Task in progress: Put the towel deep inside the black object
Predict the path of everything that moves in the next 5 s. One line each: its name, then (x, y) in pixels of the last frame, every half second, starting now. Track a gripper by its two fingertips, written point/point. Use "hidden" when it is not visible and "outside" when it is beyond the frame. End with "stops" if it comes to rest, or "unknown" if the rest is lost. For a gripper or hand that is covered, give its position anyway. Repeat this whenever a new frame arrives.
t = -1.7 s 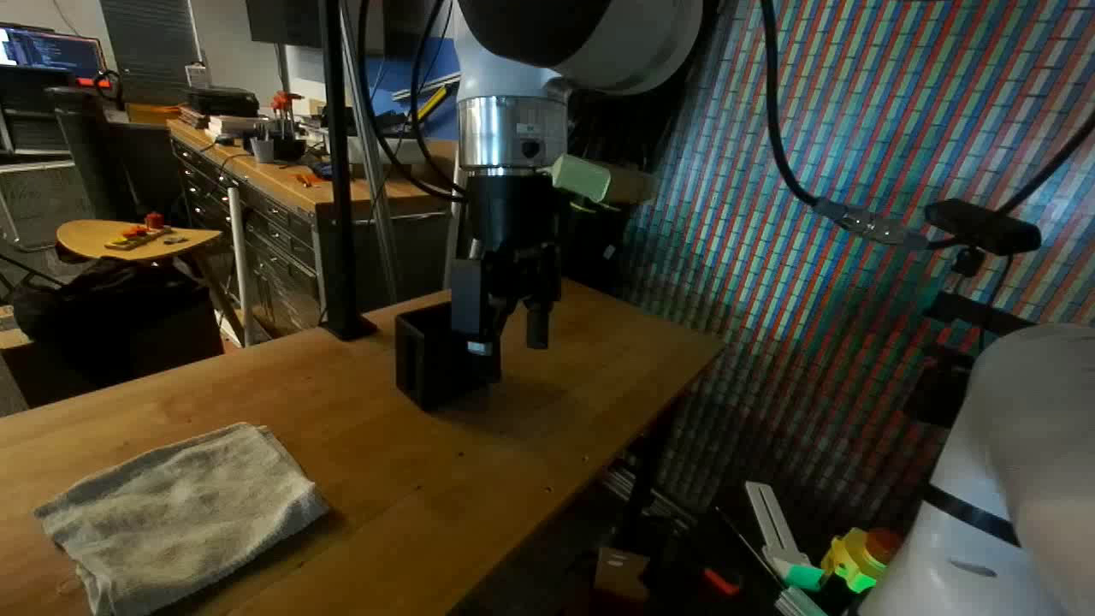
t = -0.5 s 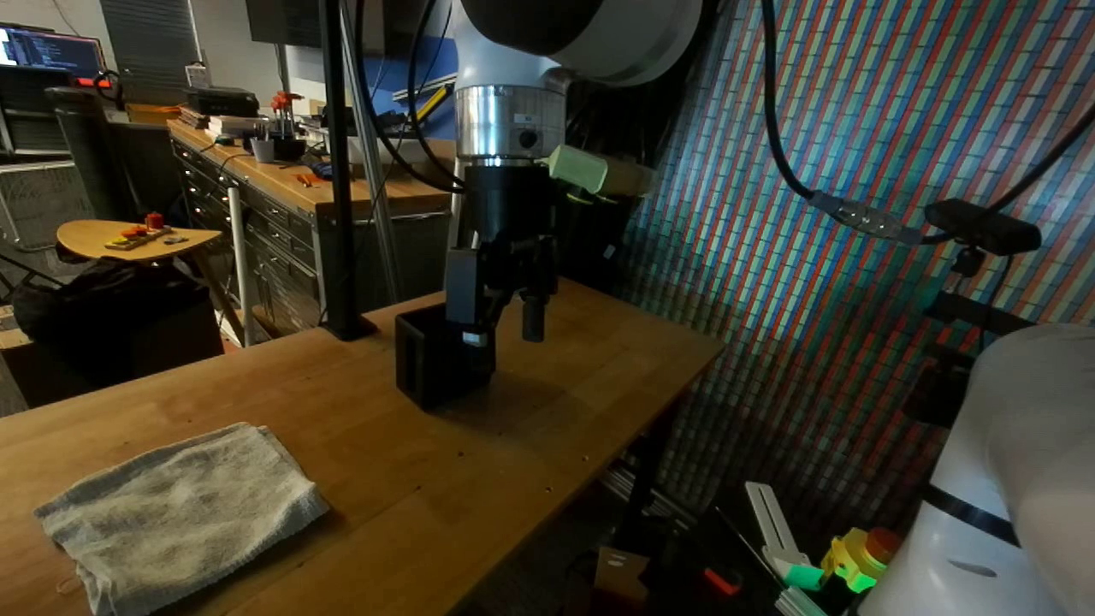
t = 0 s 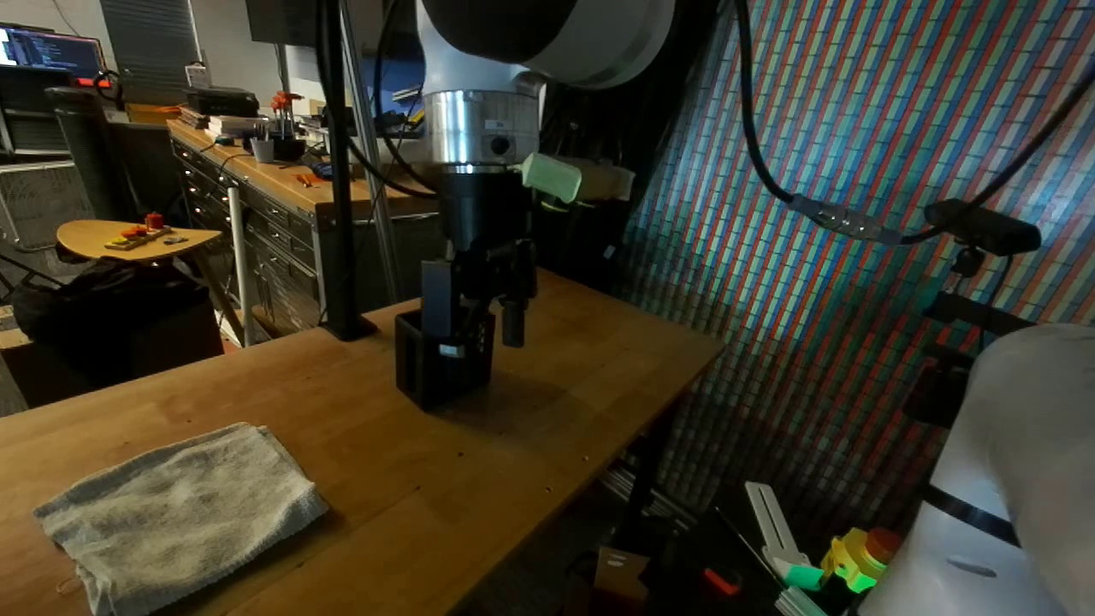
light grey towel: (180, 515) (180, 515) (180, 515) (180, 515) (180, 515) (180, 515) (181, 515) (184, 510) (203, 467) (272, 360) (360, 313)
gripper: (513, 344)/(467, 378) (387, 333)/(329, 388) (242, 322)/(176, 384) (201, 354)/(145, 414) (201, 413)/(160, 475) (202, 465)/(167, 527) (209, 488)/(179, 543) (198, 508)/(186, 530) (206, 454)/(200, 463) (278, 329)/(269, 335) (367, 293)/(358, 299)

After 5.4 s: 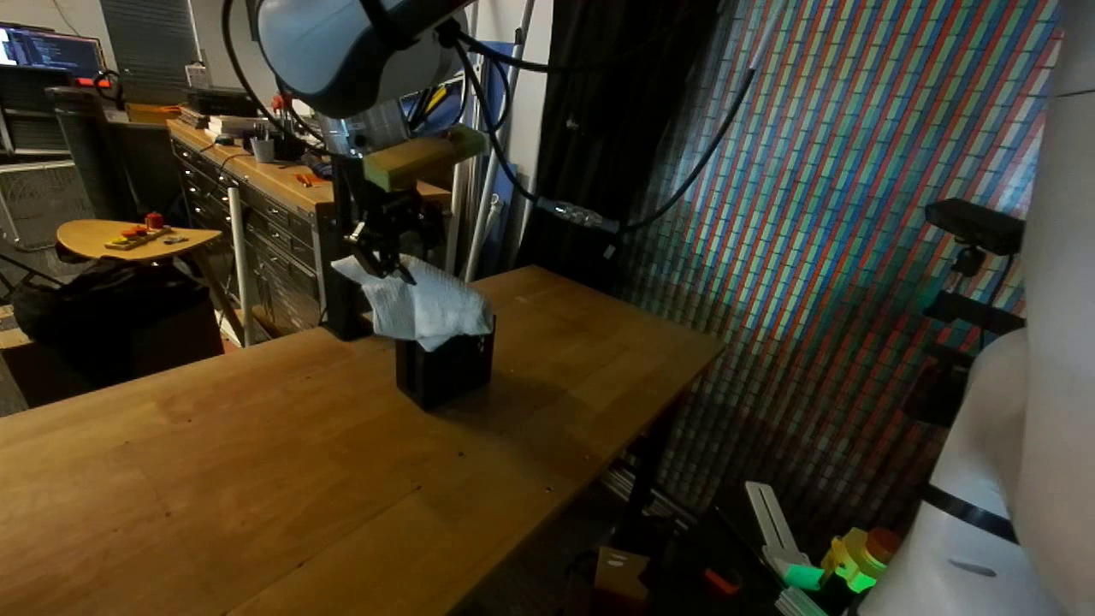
light grey towel: (417, 301) (454, 288) (450, 297) (442, 307) (435, 314) (430, 310) (436, 322) (435, 324) (434, 326) (431, 329) (405, 339)
black plastic basket: (445, 352) (445, 352) (444, 352) (444, 352) (443, 352) (443, 353) (443, 354) (442, 355) (441, 355) (438, 357) (411, 370)
gripper: (422, 280)/(414, 285) (460, 269)/(453, 274) (464, 274)/(457, 278) (441, 296)/(434, 300) (433, 304)/(426, 307) (427, 299)/(419, 303) (434, 317)/(426, 321) (438, 329)/(431, 333) (433, 346)/(426, 349) (425, 351)/(418, 353) (411, 343)/(392, 355)

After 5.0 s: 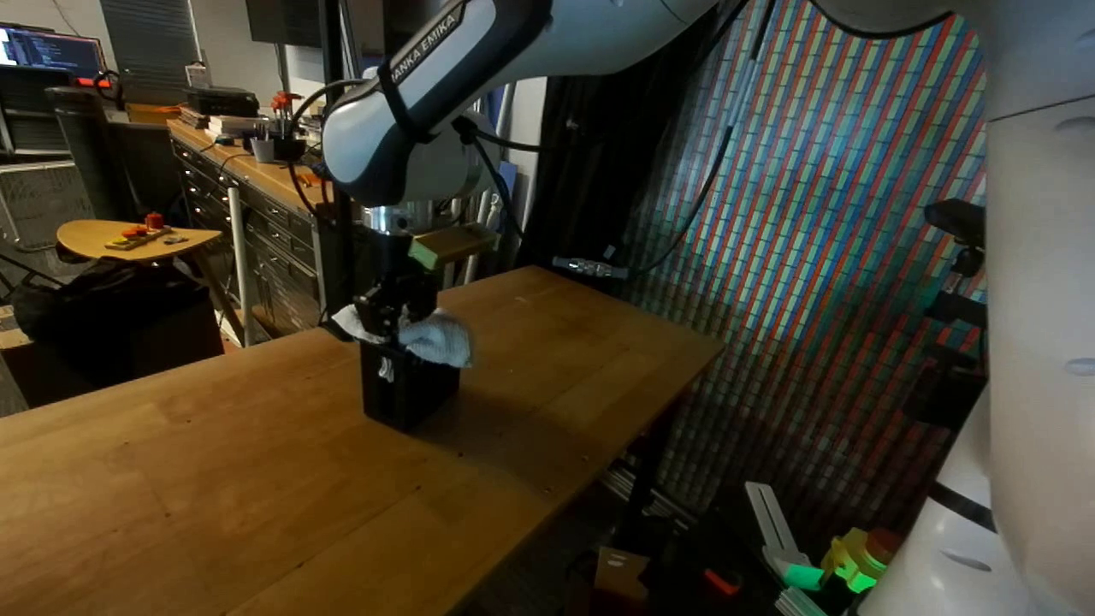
gripper: (411, 343)/(392, 355) (405, 296)/(364, 326) (400, 292)/(371, 315) (387, 313)/(382, 317) (384, 334)/(383, 334) (394, 343)/(394, 344) (413, 340)/(413, 340) (413, 356)/(413, 356) (410, 358)/(410, 358) (398, 349)/(397, 349) (393, 318)/(393, 318)

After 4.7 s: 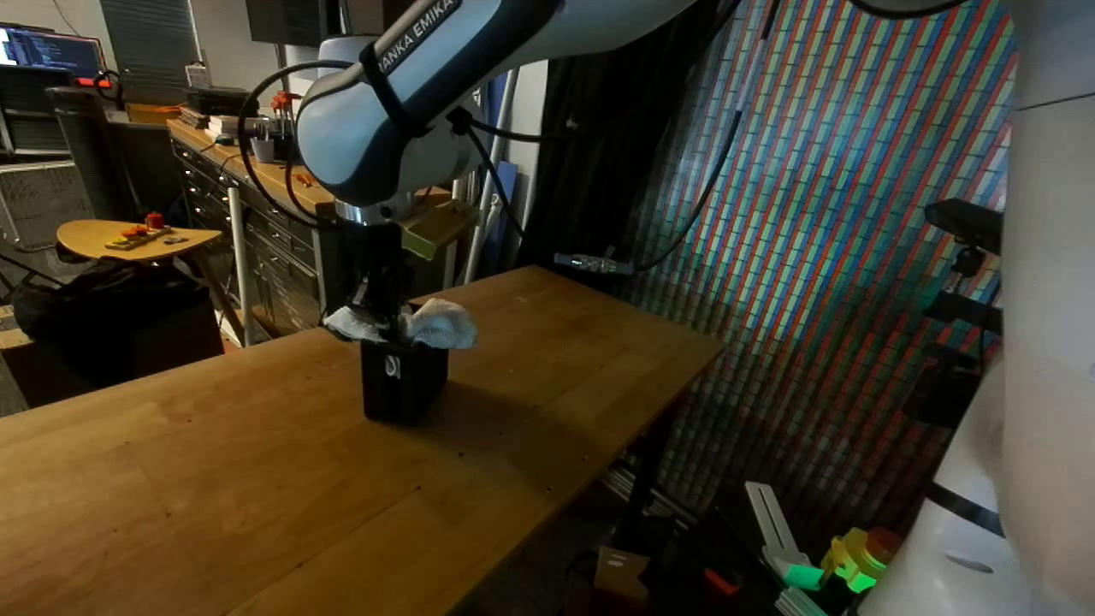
light grey towel: (404, 332) (404, 331) (402, 331) (400, 336) (399, 365) (397, 371) (386, 373) (378, 369) stops
black plastic basket: (405, 366) (405, 366) (405, 366) (404, 366) (402, 366) (399, 368) (386, 372) stops
gripper: (392, 339)/(392, 339) (399, 311)/(398, 311) (414, 312)/(414, 313) (411, 336)/(411, 336) (410, 371)/(410, 371) (405, 377)/(405, 378) (394, 379)/(393, 379) (373, 356)/(373, 357) (366, 317)/(366, 317) (358, 287)/(358, 288) (353, 302)/(352, 302)

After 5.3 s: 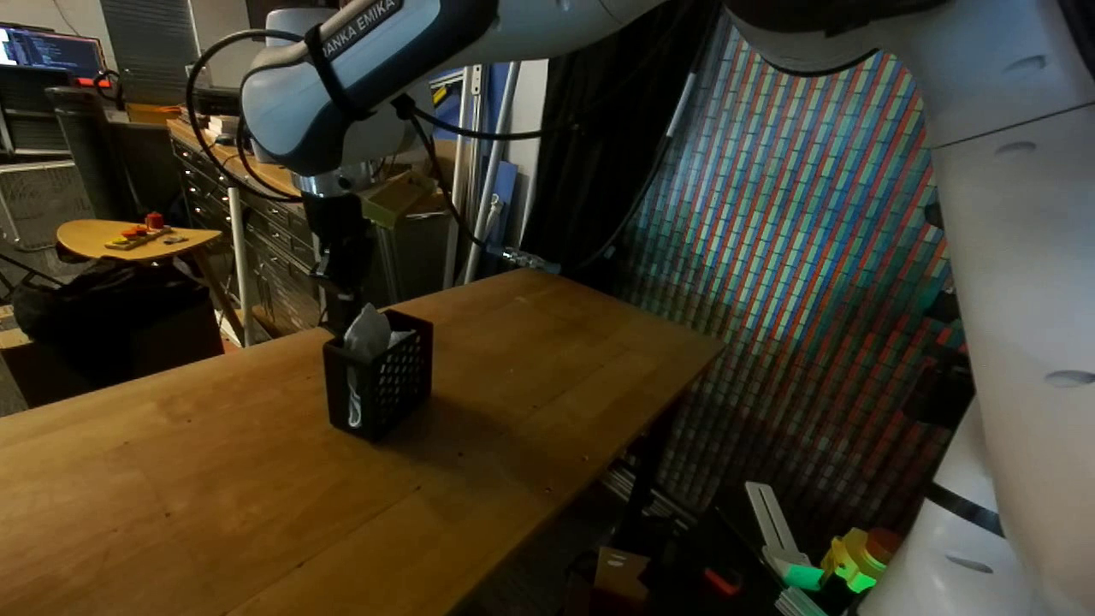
light grey towel: (376, 363) (376, 363) (377, 364) (378, 367) (378, 372) (380, 380) stops
gripper: (356, 309)/(356, 310) (371, 316)/(370, 316) (373, 318)/(373, 318) (383, 323)/(383, 323) (390, 338)/(390, 338) (389, 362)/(388, 363) (390, 384)/(389, 384) (387, 388)/(386, 388) (388, 379)/(388, 379) (382, 354)/(382, 354) (373, 368)/(373, 368)

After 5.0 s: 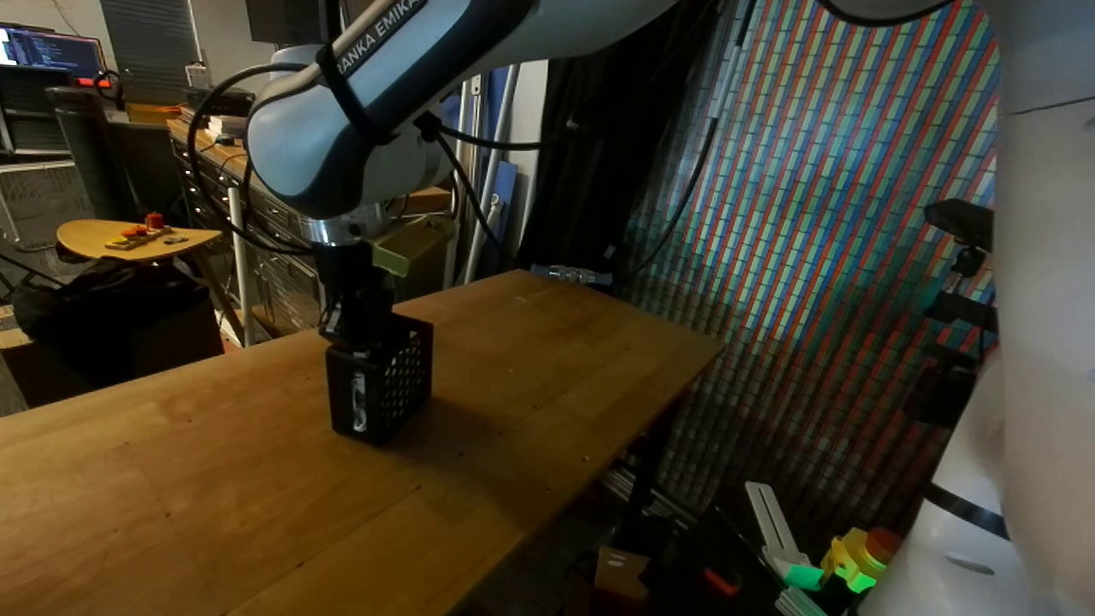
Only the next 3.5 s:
gripper: (373, 368)/(373, 368) (384, 371)/(384, 371) (407, 368)/(407, 368) (404, 377)/(404, 378) (396, 379)/(396, 379) (393, 385)/(393, 386) (392, 384)/(392, 385) (384, 339)/(384, 339)

